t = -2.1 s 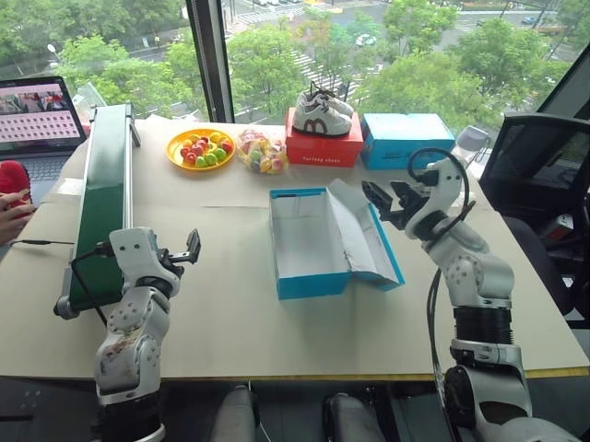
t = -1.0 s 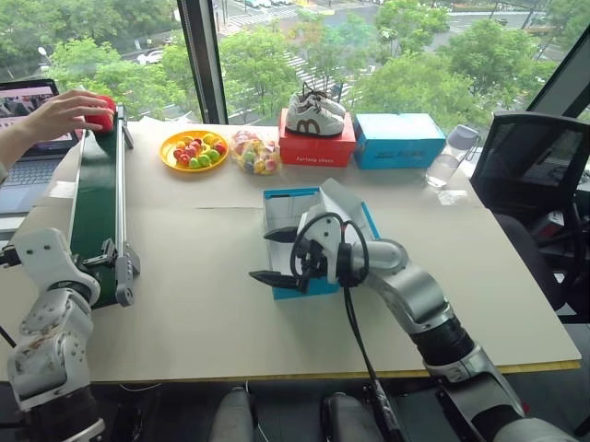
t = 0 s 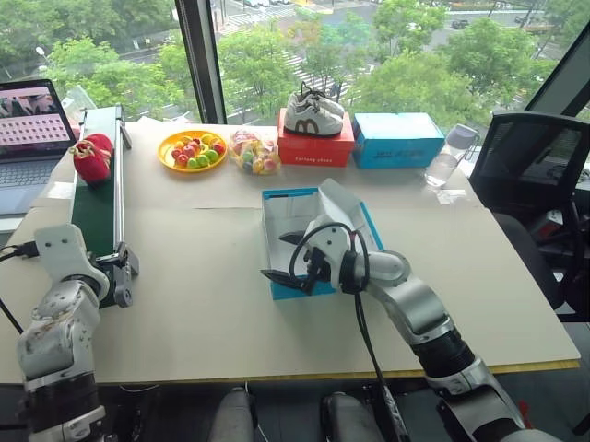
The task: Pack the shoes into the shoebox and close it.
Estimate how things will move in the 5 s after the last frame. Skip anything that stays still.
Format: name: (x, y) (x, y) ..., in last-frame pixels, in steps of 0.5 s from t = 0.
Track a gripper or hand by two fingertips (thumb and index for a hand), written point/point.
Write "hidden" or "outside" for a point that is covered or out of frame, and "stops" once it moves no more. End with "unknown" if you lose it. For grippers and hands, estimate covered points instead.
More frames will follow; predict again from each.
red shoe: (92, 158) (90, 188) (101, 210) (163, 198) (225, 186) (263, 176) (261, 174) (264, 171) (265, 172) (265, 175) (266, 178)
left gripper: (72, 241)/(123, 245) (65, 239)/(116, 243) (74, 237)/(125, 241) (141, 222)/(185, 227) (209, 208)/(245, 214) (249, 196)/(281, 202) (244, 194)/(277, 202) (252, 193)/(283, 200) (254, 194)/(285, 200) (254, 196)/(284, 203) (254, 198)/(284, 205)
right gripper: (260, 272)/(278, 238) (260, 269)/(279, 236) (261, 259)/(280, 230) (264, 217)/(281, 205) (268, 174)/(283, 181) (274, 156)/(287, 172) (288, 175)/(293, 184) (283, 169)/(287, 180) (283, 171)/(288, 180) (284, 176)/(291, 184) (287, 178)/(296, 194)

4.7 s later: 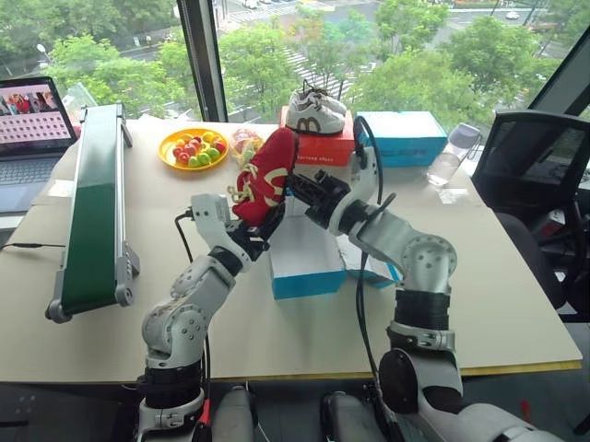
red shoe: (265, 177) (267, 178) (252, 193) (273, 186) (286, 184) (300, 178) (307, 206) (310, 232) (308, 239) stops
red shoe: hidden hidden hidden (1, 203) (2, 206) (2, 206) (2, 205) (2, 205) (1, 204) (2, 177) (47, 132)
left gripper: (254, 197)/(284, 204) (254, 198)/(285, 205) (237, 209)/(267, 218) (256, 206)/(288, 215) (268, 205)/(301, 214) (273, 219)/(305, 233) (259, 230)/(292, 247) (197, 224)/(236, 233) (125, 222)/(171, 224) (84, 227)/(133, 228) (77, 229)/(128, 232)
right gripper: (285, 178)/(291, 185) (288, 179)/(300, 200) (320, 152)/(325, 183) (292, 163)/(302, 183) (276, 171)/(288, 186) (293, 172)/(301, 185) (299, 204)/(307, 205) (297, 234)/(308, 224) (289, 210)/(308, 199) (276, 219)/(296, 195) (264, 279)/(277, 241)
human hand: outside outside outside (2, 216)/(6, 228) (6, 215)/(12, 229) (6, 215)/(13, 229) (8, 214)/(14, 228) (4, 216)/(10, 229) (3, 215)/(8, 228) (3, 169)/(10, 181) (40, 121)/(45, 115)

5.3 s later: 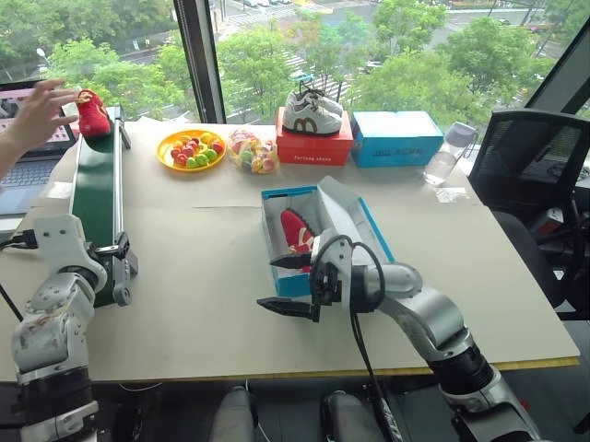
red shoe: (92, 114) (89, 135) (87, 162) (84, 191) (81, 218) (83, 229) (114, 216) (218, 165) (278, 180) (280, 185) (282, 191)
left gripper: (74, 230)/(124, 233) (70, 233)/(121, 236) (66, 233)/(116, 237) (60, 233)/(111, 235) (57, 234)/(102, 237) (70, 241)/(101, 245) (95, 228)/(119, 229) (204, 184)/(223, 179) (264, 196)/(279, 194) (265, 202)/(280, 201) (266, 207)/(281, 207)
right gripper: (256, 301)/(269, 262) (254, 296)/(269, 258) (257, 295)/(272, 258) (259, 295)/(275, 260) (260, 295)/(277, 261) (261, 295)/(278, 261) (266, 273)/(281, 248) (283, 191)/(289, 202) (291, 189)/(296, 197) (287, 187)/(295, 199) (282, 185)/(294, 200)

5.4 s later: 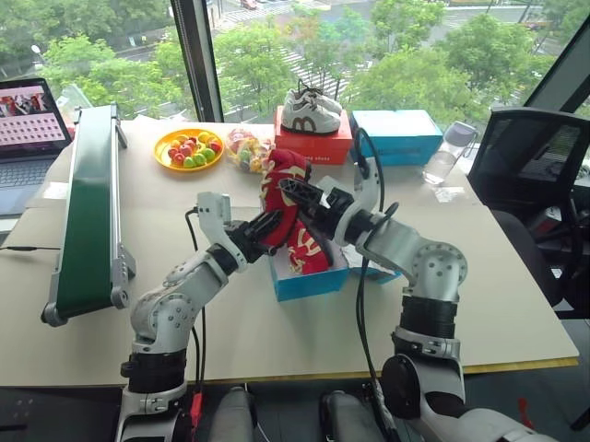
red shoe: (306, 243) (306, 243) (306, 243) (306, 243) (306, 243) (306, 243) (303, 239) (321, 229) stops
red shoe: (284, 196) (289, 192) (291, 189) (292, 202) (293, 216) (289, 232) (280, 239) (300, 228) (294, 232) (301, 219) (299, 223)
blue shoebox with hinged lid: (323, 240) (323, 240) (323, 240) (323, 240) (323, 240) (323, 240) (315, 234) (331, 226) (325, 229) (325, 227) (330, 227)
left gripper: (266, 212)/(281, 212) (273, 208)/(288, 207) (276, 203)/(290, 203) (260, 218)/(276, 221) (245, 233)/(261, 239) (233, 244)/(250, 252) (238, 241)/(255, 250) (242, 241)/(258, 250) (243, 242)/(261, 251) (246, 244)/(264, 253) (252, 244)/(268, 253)
right gripper: (278, 183)/(293, 202) (284, 182)/(295, 198) (288, 182)/(297, 195) (288, 195)/(298, 202) (288, 209)/(299, 208) (288, 227)/(299, 220) (283, 237)/(294, 227) (298, 226)/(308, 217) (287, 235)/(302, 214) (307, 195)/(318, 192) (336, 213)/(340, 209)

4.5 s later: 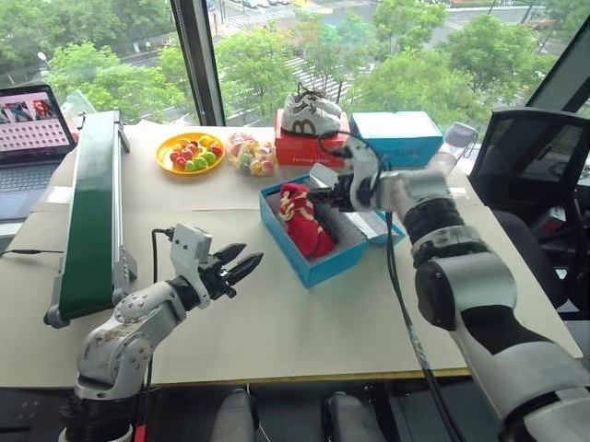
red shoe: (301, 219) (299, 223) (297, 223) (293, 223) (284, 225) (289, 223) (299, 222) (292, 222) stops
blue shoebox with hinged lid: (325, 227) (330, 227) (328, 227) (325, 227) (316, 227) (321, 226) (333, 226) (325, 226) (316, 225) (316, 225) (325, 207)
left gripper: (246, 244)/(264, 253) (252, 244)/(268, 253) (253, 245)/(270, 254) (253, 248)/(269, 257) (252, 248)/(269, 257) (255, 247)/(272, 257) (229, 239)/(245, 251) (229, 237)/(246, 250) (231, 233)/(249, 246) stops
right gripper: (307, 195)/(318, 192) (336, 213)/(340, 209) (305, 212)/(312, 204) (287, 216)/(295, 205) (277, 233)/(285, 221) (295, 208)/(303, 203) (389, 201)/(398, 197) (411, 271)/(418, 268) (392, 258)/(398, 255) (366, 241)/(374, 236) (388, 203)/(399, 192)

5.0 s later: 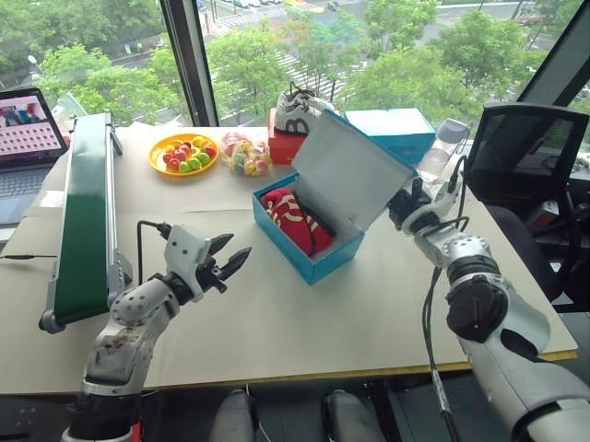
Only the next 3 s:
blue shoebox with hinged lid: (325, 207) (306, 226) (309, 227) (308, 229) stops
left gripper: (234, 234)/(252, 248) (230, 235)/(247, 248) (230, 236)/(247, 249) (230, 240)/(248, 252) (217, 240)/(237, 248) (187, 236)/(209, 237) (172, 241)/(195, 239)
right gripper: (388, 203)/(399, 192) (316, 247)/(324, 242) (291, 190)/(299, 186) (276, 208)/(283, 199) (310, 218)/(317, 209) (395, 234)/(402, 226) (431, 241)/(437, 233)

